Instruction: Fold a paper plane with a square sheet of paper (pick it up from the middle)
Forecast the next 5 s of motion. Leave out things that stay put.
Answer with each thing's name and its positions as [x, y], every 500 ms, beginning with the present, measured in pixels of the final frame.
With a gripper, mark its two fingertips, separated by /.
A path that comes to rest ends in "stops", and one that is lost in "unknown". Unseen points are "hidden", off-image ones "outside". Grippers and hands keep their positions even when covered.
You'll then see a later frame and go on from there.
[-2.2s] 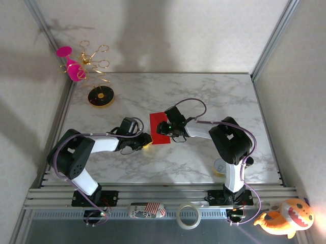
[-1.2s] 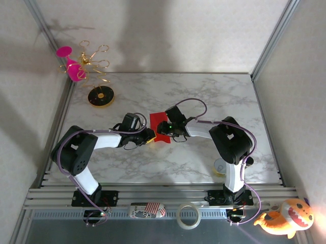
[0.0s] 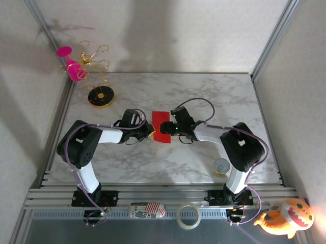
red paper sheet: [161, 127] [160, 125] [160, 125] [159, 126] [157, 129] [155, 132] stops
robot's left gripper: [154, 131]/[154, 131] [154, 129]/[154, 129] [154, 129]/[154, 129] [153, 130]/[153, 130] [141, 124]/[144, 121] [151, 126]/[153, 125] stops
robot's right gripper: [162, 129]/[171, 130] [157, 139]/[167, 131] [156, 142]/[163, 132] [158, 137]/[161, 133] [155, 143]/[156, 142] [155, 147]/[156, 146] [156, 144]/[156, 143] [158, 141]/[159, 141] stops

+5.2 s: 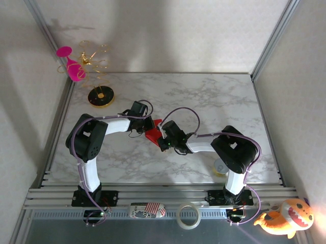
robot's left gripper: [152, 127]/[153, 127] [152, 127]/[153, 127] [153, 127]/[154, 126] [153, 127]/[153, 127] [153, 127]/[153, 127] [153, 127]/[154, 126] [149, 129]/[150, 128] [154, 134]/[155, 133] [153, 137]/[154, 136] stops

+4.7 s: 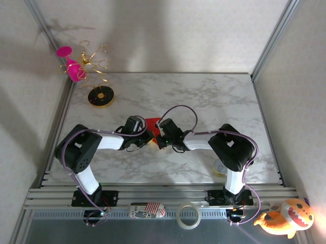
robot's right gripper: [158, 139]/[159, 139] [158, 139]/[159, 139] [158, 139]/[158, 139] [159, 132]/[163, 131] [156, 137]/[157, 137] [156, 142]/[156, 142] [157, 143]/[157, 143] [158, 145]/[159, 145] [163, 147]/[163, 147] [158, 141]/[158, 141] [159, 143]/[159, 143]

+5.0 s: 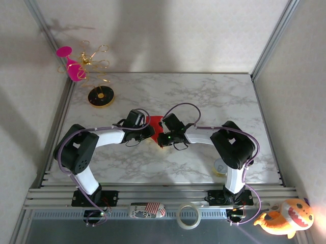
robot's left gripper: [151, 134]/[153, 132] [151, 134]/[153, 134] [143, 128]/[145, 127] [146, 126]/[148, 125] [150, 132]/[151, 132] [150, 132]/[150, 132] [150, 132]/[150, 132] [149, 126]/[152, 124] [139, 130]/[144, 125] [145, 132]/[148, 129] [146, 133]/[149, 130]
robot's right gripper: [159, 143]/[159, 143] [159, 143]/[160, 143] [160, 142]/[160, 142] [160, 142]/[160, 142] [159, 142]/[160, 142] [154, 139]/[155, 139] [161, 145]/[161, 145] [162, 136]/[164, 136] [155, 130]/[157, 130] [159, 134]/[161, 134] [159, 134]/[161, 134]

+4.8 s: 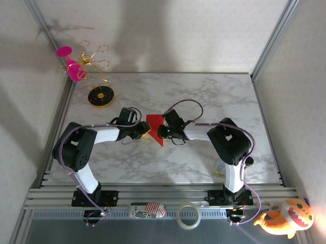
robot's left gripper: [147, 132]/[150, 129] [147, 131]/[150, 128] [147, 131]/[150, 129] [148, 130]/[151, 128] [148, 129]/[150, 128] [148, 127]/[148, 127] [151, 126]/[152, 126] [151, 127]/[152, 126] [152, 127]/[153, 126] [142, 123]/[143, 121] [149, 133]/[150, 131]
robot's right gripper: [159, 134]/[161, 134] [159, 134]/[161, 134] [159, 134]/[161, 134] [159, 133]/[160, 133] [159, 133]/[160, 133] [160, 129]/[164, 128] [162, 134]/[169, 130] [158, 139]/[164, 135] [159, 135]/[161, 134] stops

